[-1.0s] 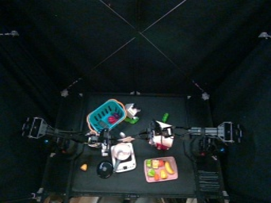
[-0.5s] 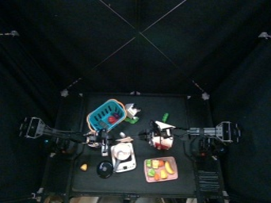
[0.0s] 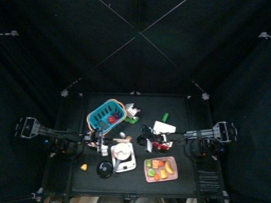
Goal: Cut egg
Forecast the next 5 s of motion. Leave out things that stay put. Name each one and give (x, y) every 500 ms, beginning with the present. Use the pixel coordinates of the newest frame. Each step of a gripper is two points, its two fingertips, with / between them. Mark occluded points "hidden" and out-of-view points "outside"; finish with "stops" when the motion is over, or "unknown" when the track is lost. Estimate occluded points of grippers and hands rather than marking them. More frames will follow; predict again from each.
pale pink toy knife: (121, 140) (120, 146) (120, 150) (120, 152) stops
left gripper: (116, 141)/(116, 139) (114, 147)/(114, 145) (115, 151)/(115, 149) (115, 152)/(115, 151) stops
right gripper: (129, 140)/(129, 142) (127, 146)/(127, 148) (127, 150)/(127, 152) stops

